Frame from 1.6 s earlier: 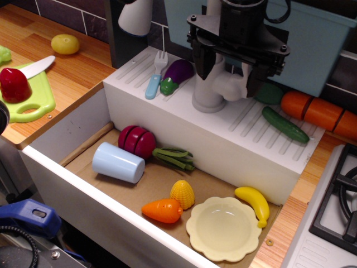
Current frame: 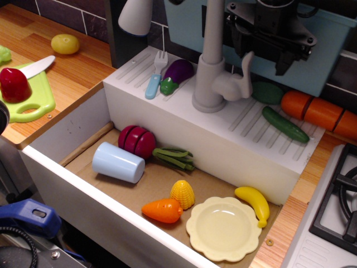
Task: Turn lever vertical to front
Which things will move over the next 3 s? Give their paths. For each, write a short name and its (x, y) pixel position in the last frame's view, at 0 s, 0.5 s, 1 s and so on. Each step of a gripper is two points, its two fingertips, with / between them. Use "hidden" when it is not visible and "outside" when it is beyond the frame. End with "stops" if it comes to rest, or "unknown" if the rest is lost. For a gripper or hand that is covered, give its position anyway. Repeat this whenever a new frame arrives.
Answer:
gray faucet lever: (242, 80) (241, 81) (238, 87) (235, 93) (234, 95) (233, 97) (233, 98)
black robot gripper: (240, 58)/(279, 75) (239, 65)/(257, 73) (228, 79)/(242, 84) (219, 97)/(234, 101) (219, 104)/(234, 107) (218, 109)/(233, 113) (218, 111)/(233, 113)

